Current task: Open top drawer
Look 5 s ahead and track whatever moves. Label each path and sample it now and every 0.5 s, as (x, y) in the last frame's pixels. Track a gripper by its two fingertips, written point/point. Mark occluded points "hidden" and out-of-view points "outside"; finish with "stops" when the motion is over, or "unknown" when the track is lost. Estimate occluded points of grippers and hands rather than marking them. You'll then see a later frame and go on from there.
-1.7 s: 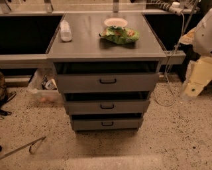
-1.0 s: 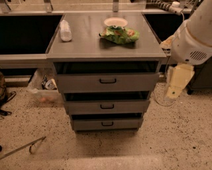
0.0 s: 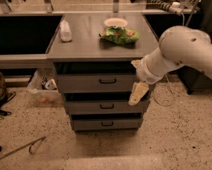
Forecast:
robot gripper: (132, 62)/(132, 104) (130, 62)/(129, 103) (129, 62)/(126, 102) (126, 62)/(121, 100) (124, 63)/(116, 98) (123, 69)/(116, 102) (122, 70)/(115, 102) (119, 68)/(112, 100) (114, 67)/(109, 98) (117, 69)/(113, 100) (120, 74)/(119, 103)

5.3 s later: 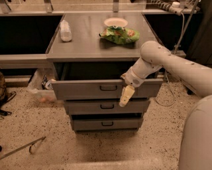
grey top drawer: (107, 80) (107, 80) (107, 81) (107, 82) (108, 84) (108, 85) (108, 88) (108, 88) (108, 89) (108, 92) (109, 94)
robot gripper: (121, 76)/(122, 105) (121, 77)/(122, 105) (120, 78)/(121, 106) (120, 80)/(120, 108) (120, 82)/(120, 111) (120, 84)/(120, 113) (120, 90)/(121, 120) (119, 90)/(120, 120) (119, 92)/(121, 122) (121, 98)/(122, 129) (122, 100)/(122, 132)

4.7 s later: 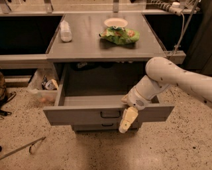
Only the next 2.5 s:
grey top drawer: (109, 94) (109, 94) (109, 94) (109, 97) (109, 98) (109, 99)
robot gripper: (122, 100)/(122, 131) (122, 101)/(122, 132) (122, 101)/(122, 134) (124, 106)/(124, 139) (124, 109)/(124, 141) (122, 111)/(123, 143)

